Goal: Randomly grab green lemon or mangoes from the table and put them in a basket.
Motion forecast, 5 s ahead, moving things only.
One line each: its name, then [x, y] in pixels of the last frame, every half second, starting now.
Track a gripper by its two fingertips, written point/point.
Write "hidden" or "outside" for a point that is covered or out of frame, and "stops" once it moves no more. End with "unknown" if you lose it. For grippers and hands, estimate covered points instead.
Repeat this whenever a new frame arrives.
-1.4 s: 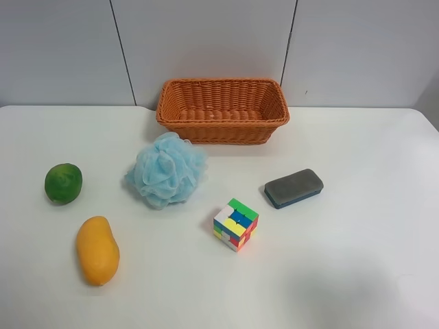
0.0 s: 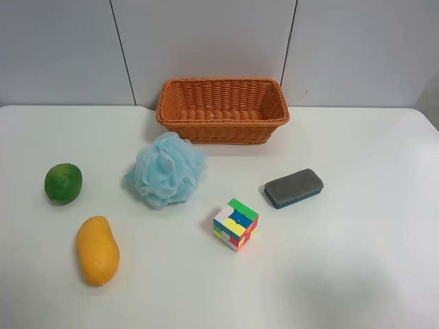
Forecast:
yellow mango: [97, 251] [97, 251] [97, 251] [97, 251] [102, 254] [102, 259] [107, 173] [136, 76] [200, 48] [209, 70] [213, 97]
black gripper: outside [43, 146]/[4, 166] [94, 217]/[29, 235] [126, 244]/[67, 257] [128, 250]/[83, 258] [125, 252]/[83, 259] [132, 169]/[87, 174] [160, 74]/[116, 75] [220, 50]/[189, 52] [231, 75]/[203, 76] [236, 84]/[198, 85]

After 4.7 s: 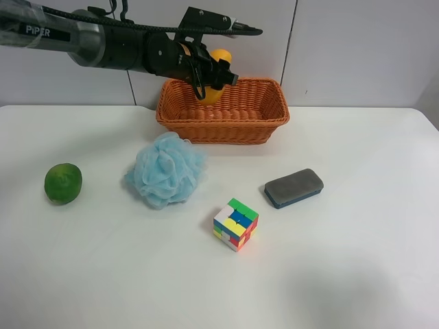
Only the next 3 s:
yellow mango: [213, 77] [212, 100] [212, 108] [210, 112] stops
black gripper: [235, 84]/[208, 85] [233, 80]/[199, 81] [225, 71]/[203, 71] [220, 66]/[205, 66] outside outside outside

